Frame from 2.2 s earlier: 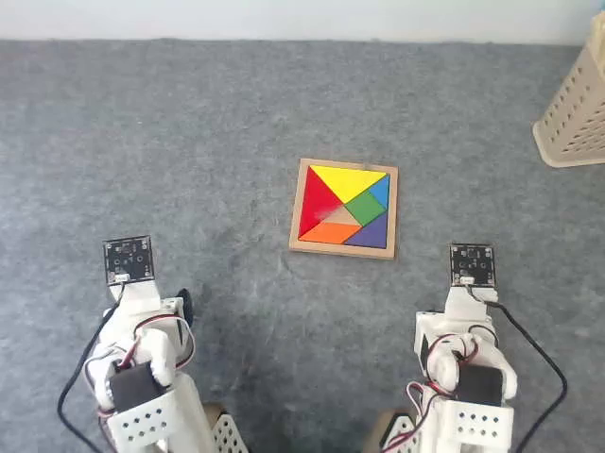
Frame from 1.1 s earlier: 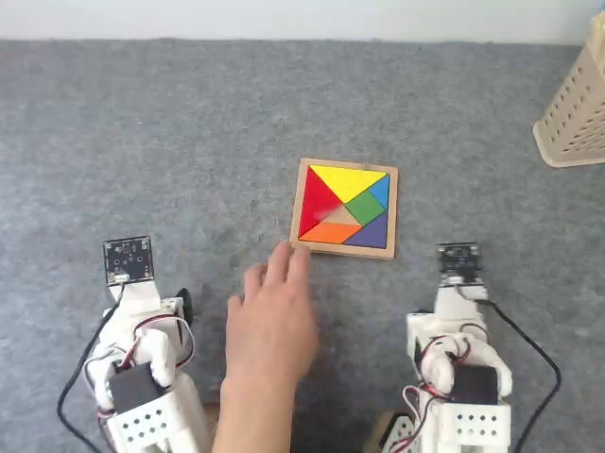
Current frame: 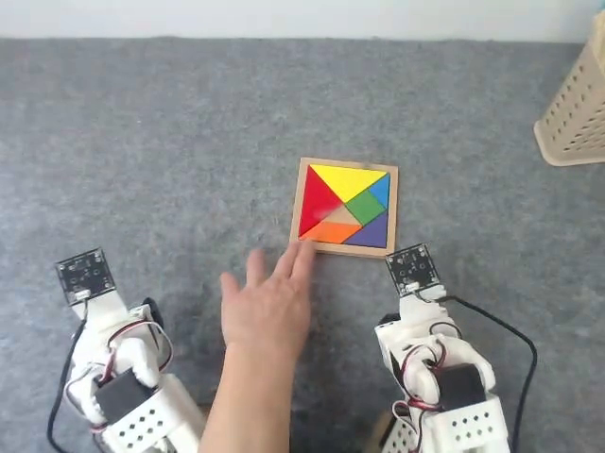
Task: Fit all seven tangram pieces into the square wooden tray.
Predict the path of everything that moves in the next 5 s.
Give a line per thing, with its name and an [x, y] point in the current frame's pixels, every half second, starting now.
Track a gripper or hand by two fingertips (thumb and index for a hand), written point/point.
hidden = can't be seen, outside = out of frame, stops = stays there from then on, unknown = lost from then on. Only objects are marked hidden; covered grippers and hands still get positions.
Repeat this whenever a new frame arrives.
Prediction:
square wooden tray: [344, 209] [344, 208] [340, 210] [327, 227] [284, 286] [277, 298] [287, 294] [294, 298] [307, 305] [322, 271] [302, 237]
large yellow triangle: [347, 180] [346, 180] [341, 183] [321, 199] [275, 257] [268, 268] [278, 264] [289, 268] [310, 274] [335, 269] hidden
large red triangle: [317, 202] [316, 201] [313, 205] [298, 226] [252, 289] [245, 300] [256, 298] [264, 300] [283, 299] [316, 261] [351, 232]
small blue triangle: [381, 191] [380, 189] [376, 190] [358, 201] [313, 256] [306, 266] [314, 259] [323, 268] [343, 287] [364, 286] hidden
green square: [365, 208] [364, 206] [361, 208] [347, 222] [304, 280] [297, 290] [307, 284] [314, 291] [329, 306] [353, 305] hidden
medium purple triangle: [372, 234] [372, 234] [370, 236] [359, 249] [321, 306] [316, 317] [327, 310] [331, 320] [337, 341] [356, 341] hidden
orange parallelogram: [330, 233] [331, 233] [330, 236] [320, 255] [283, 318] hidden hidden [300, 322] hidden [327, 334] hidden
small tan triangle: [341, 217] [341, 216] [339, 219] [326, 238] [286, 297] hidden hidden [300, 300] hidden [332, 311] hidden
human hand: [304, 288]/[309, 241] [306, 283]/[312, 236] [308, 282]/[312, 237] [308, 300]/[305, 259] [288, 320]/[266, 283] [296, 318]/[231, 270] [295, 320]/[234, 266] [303, 322]/[240, 264] [327, 316]/[256, 264] [346, 286]/[289, 249] [337, 274]/[274, 228]

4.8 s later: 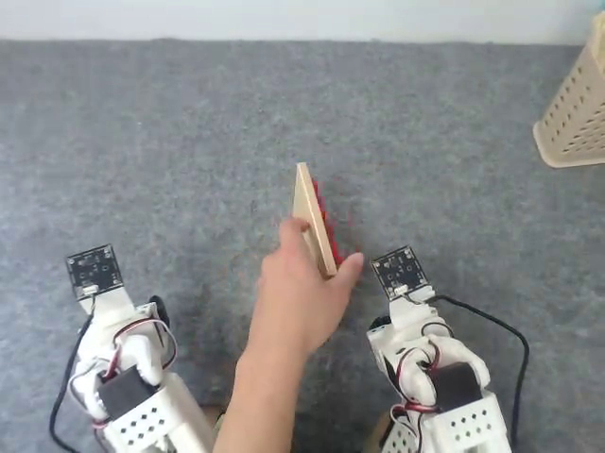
square wooden tray: [314, 226] [283, 253] [265, 272] stops
large red triangle: [324, 222] [391, 249] [405, 254] stops
right gripper: [378, 320]/[388, 317] [378, 320]/[388, 317] [378, 320]/[388, 317] [378, 320]/[388, 317] [378, 320]/[388, 317] [378, 320]/[388, 317] [378, 320]/[388, 317] [378, 320]/[388, 317] [378, 320]/[388, 317] [381, 315]/[390, 312] [403, 292]/[413, 289]
human hand: [358, 256]/[301, 221] [306, 301]/[234, 238] [265, 361]/[186, 234] outside outside outside outside outside outside outside outside

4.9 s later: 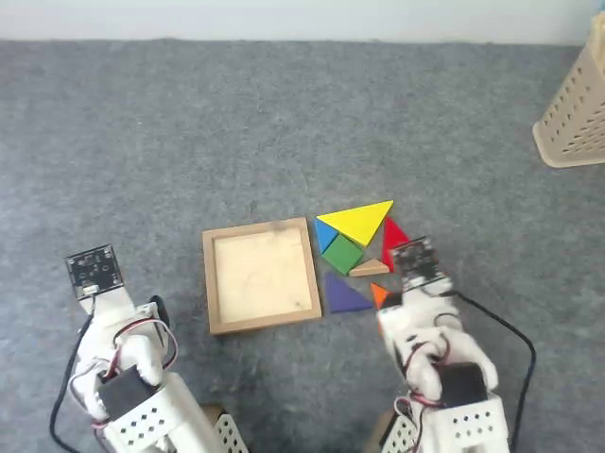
small tan triangle: [370, 268] [370, 268] [370, 268] [370, 268] [367, 265] [365, 257] stops
right gripper: [391, 296]/[401, 293] [450, 274]/[460, 273] [405, 262]/[421, 252] [377, 269]/[406, 246] [377, 265]/[413, 244] [377, 256]/[418, 245] [375, 249]/[419, 241] [381, 246]/[421, 240] [387, 247]/[426, 241] [393, 248]/[432, 243] [399, 250]/[438, 244]

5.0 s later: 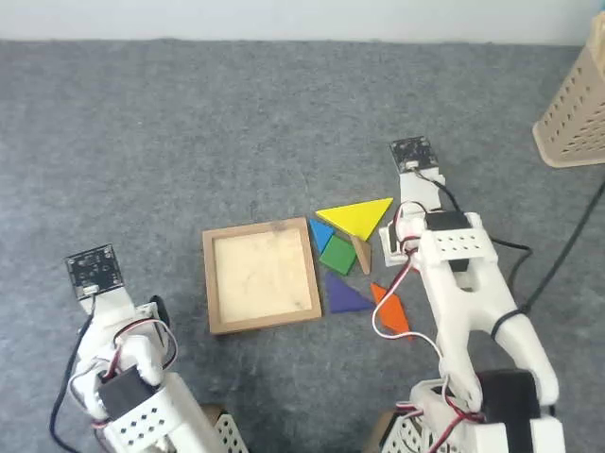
large red triangle: hidden hidden [416, 253] [415, 255] [410, 270] [410, 270] [412, 268] [413, 265] [416, 258] [418, 253] hidden
right gripper: [399, 250]/[438, 244] [396, 250]/[435, 244] [393, 250]/[432, 244] [395, 246]/[430, 242] [398, 245]/[434, 240] [385, 275]/[419, 255] [389, 286]/[422, 261] [390, 278]/[420, 261] [359, 262]/[385, 246] [344, 251]/[370, 236] [386, 257]/[423, 245]

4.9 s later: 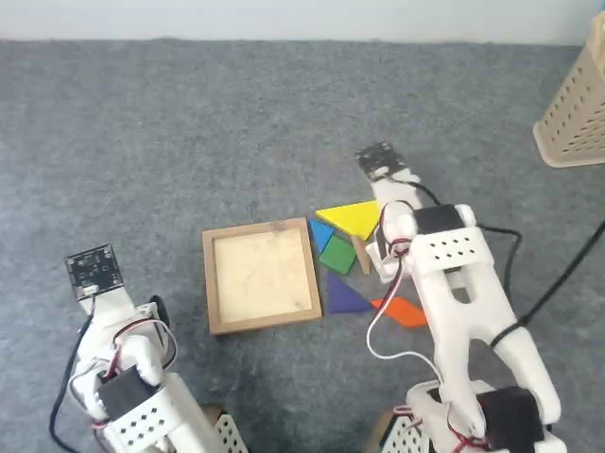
right gripper: [388, 259]/[423, 245] [382, 251]/[424, 242] [382, 246]/[427, 242] [388, 246]/[431, 244] [388, 246]/[431, 244] [388, 246]/[431, 244] [388, 246]/[431, 244] [388, 246]/[431, 244] [388, 246]/[431, 244] [388, 249]/[431, 244] [391, 242]/[432, 232]

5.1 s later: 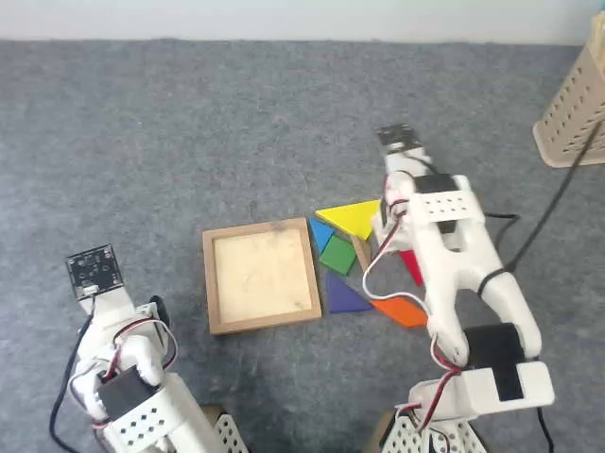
large red triangle: [418, 250] [414, 244] [416, 247] [416, 247] [415, 246] [411, 237] [409, 235] [416, 236] [443, 240] [445, 234] [450, 236]
right gripper: [391, 240]/[432, 229] [382, 242]/[425, 235] [386, 245]/[429, 241] [388, 240]/[430, 237] [395, 236]/[434, 235] [402, 233]/[441, 233] [385, 223]/[426, 228] [395, 229]/[432, 237] [421, 233]/[456, 243] [422, 218]/[458, 230] [427, 226]/[463, 238]

